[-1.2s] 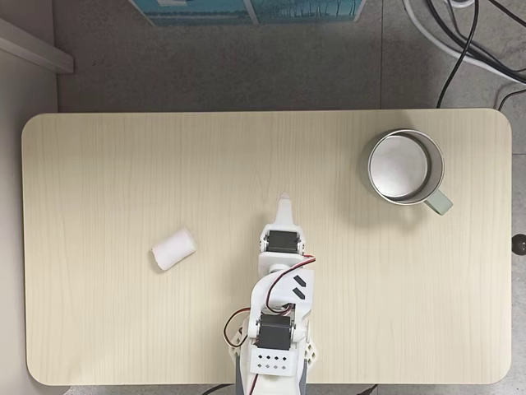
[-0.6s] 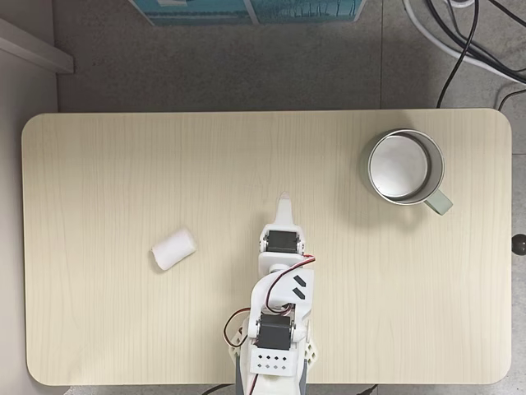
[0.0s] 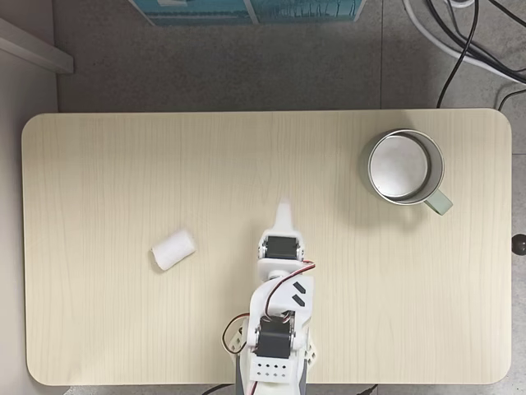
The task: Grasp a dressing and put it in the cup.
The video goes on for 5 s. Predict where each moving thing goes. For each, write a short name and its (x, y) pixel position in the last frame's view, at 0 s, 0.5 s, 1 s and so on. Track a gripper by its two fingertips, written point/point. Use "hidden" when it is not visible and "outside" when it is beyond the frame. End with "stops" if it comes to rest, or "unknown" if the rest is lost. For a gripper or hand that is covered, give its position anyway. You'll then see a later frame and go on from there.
white rolled gauze dressing: (173, 249) (173, 249) hidden hidden hidden (178, 255) hidden hidden (205, 230) (300, 203) hidden
white robot gripper: (284, 199)/(284, 198) (237, 210)/(240, 222) (178, 207)/(197, 247) (157, 209)/(183, 259) (162, 223)/(183, 262) (167, 238)/(183, 265) (169, 243)/(183, 264) (171, 241)/(184, 262) (194, 227)/(204, 247) (300, 197)/(298, 217) (362, 178)/(354, 197)

